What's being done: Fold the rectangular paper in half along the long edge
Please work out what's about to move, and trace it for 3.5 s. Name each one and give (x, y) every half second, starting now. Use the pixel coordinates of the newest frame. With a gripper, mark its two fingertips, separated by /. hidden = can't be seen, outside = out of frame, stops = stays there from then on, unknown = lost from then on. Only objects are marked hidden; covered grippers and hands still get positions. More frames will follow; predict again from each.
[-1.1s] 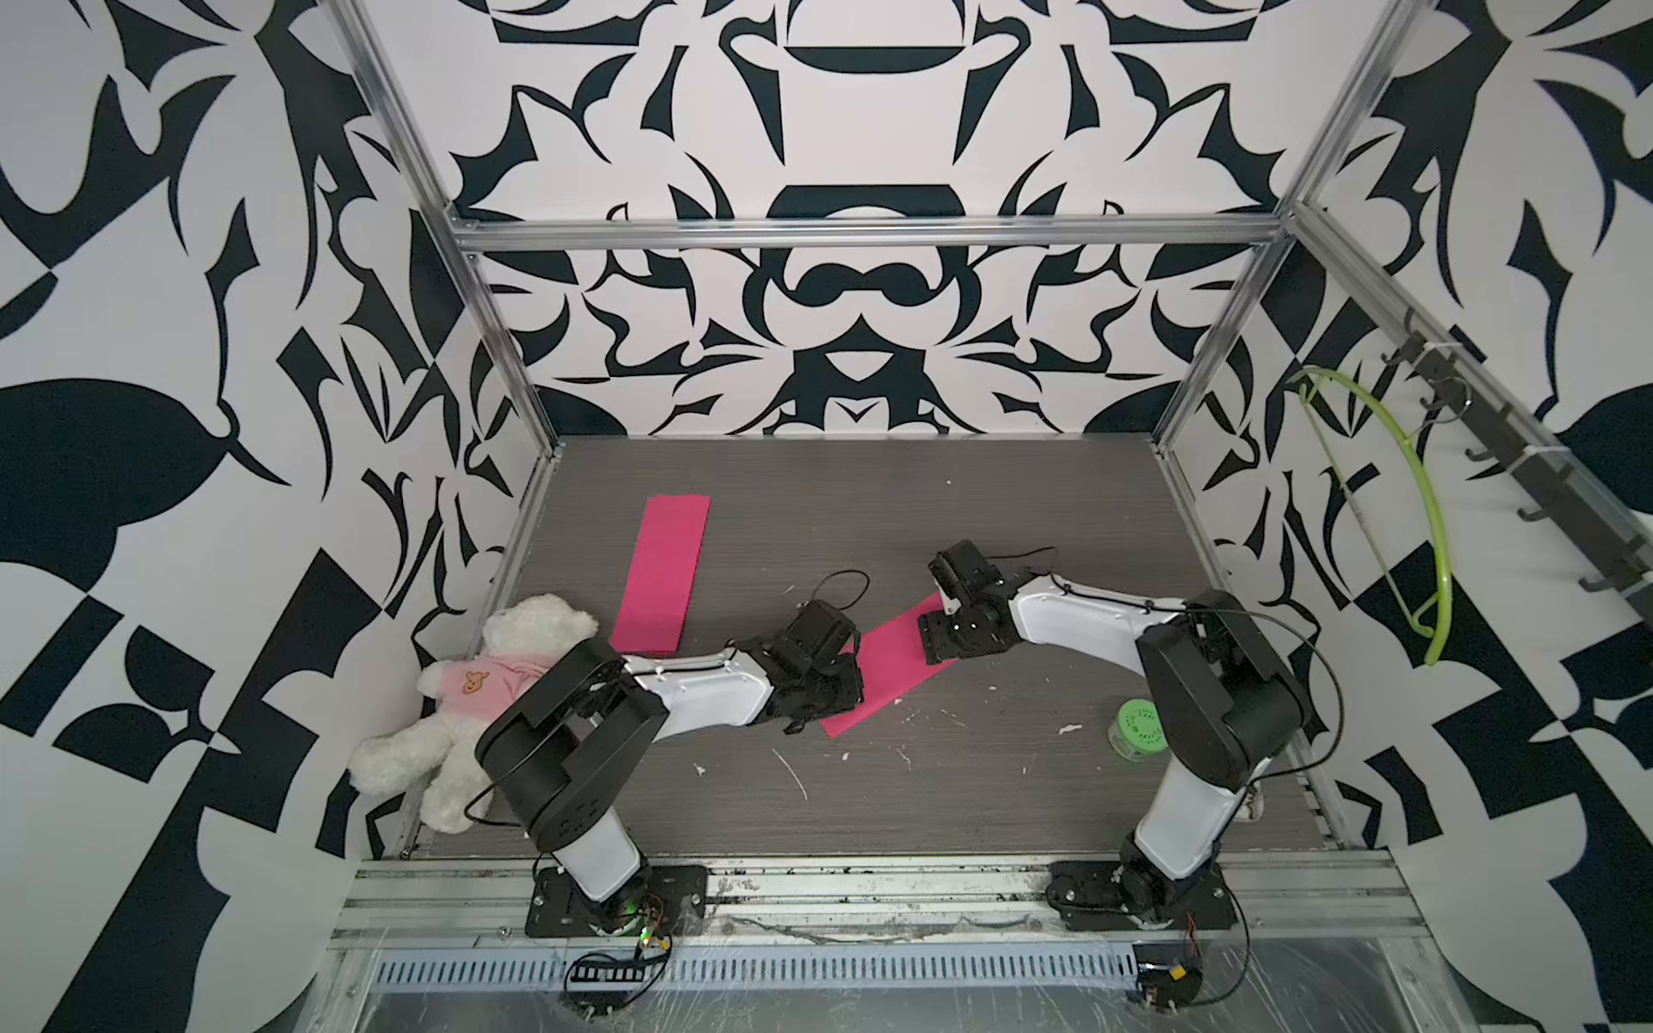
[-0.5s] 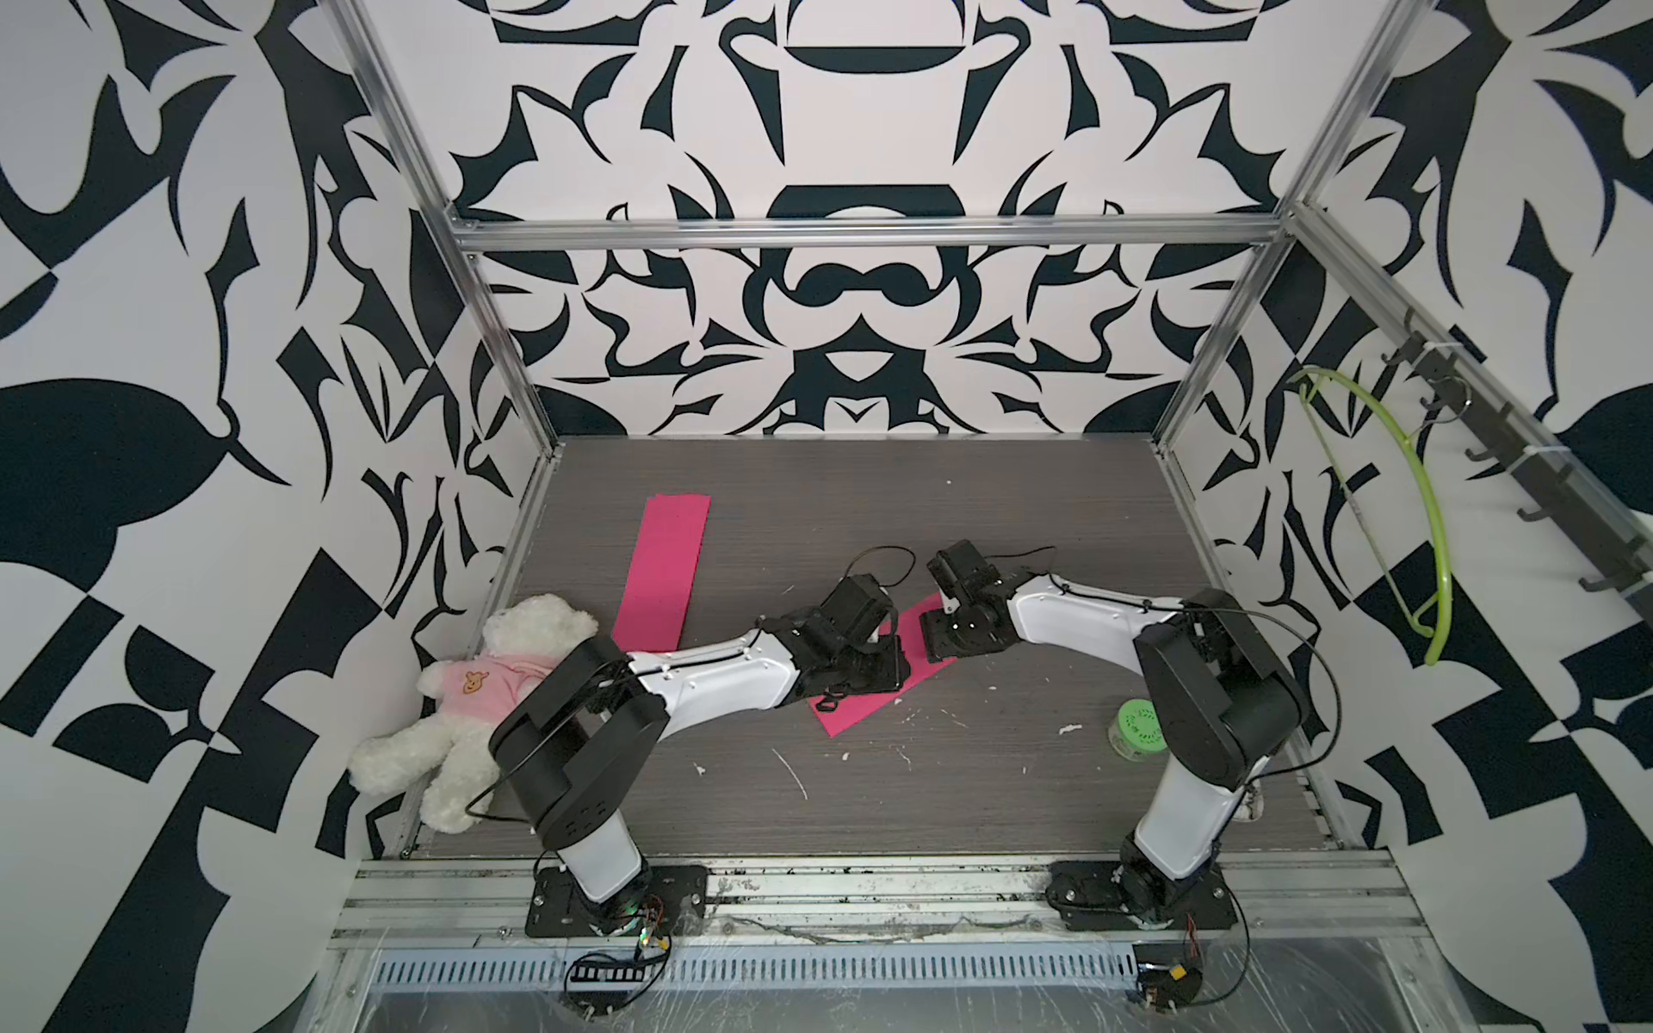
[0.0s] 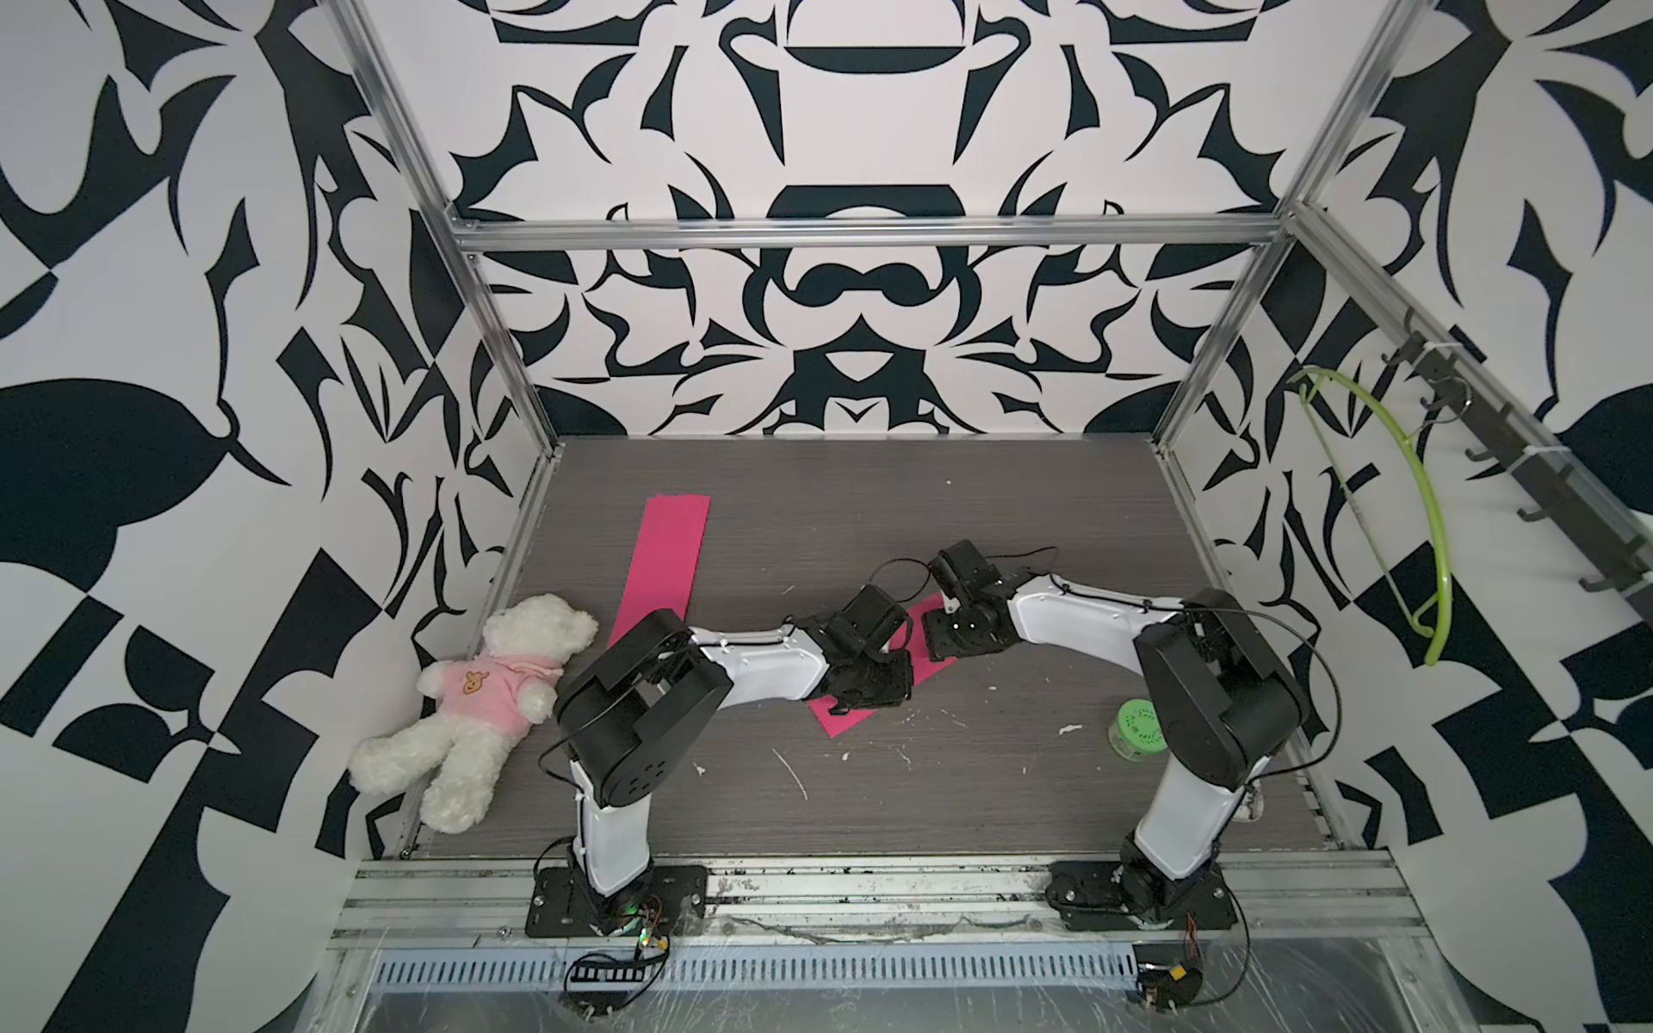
robot's left gripper: (908, 696)/(911, 696) (880, 709)/(883, 709) (858, 725)/(861, 724) (813, 738)/(817, 736) (745, 688)/(801, 671) (672, 603)/(736, 600) (634, 602)/(693, 598) (637, 590)/(695, 587)
robot's right gripper: (929, 644)/(965, 639) (931, 643)/(966, 639) (931, 643)/(966, 639) (929, 641)/(965, 637) (925, 597)/(983, 593) (1059, 580)/(1126, 588) (1058, 595)/(1122, 600) (1046, 593)/(1109, 594)

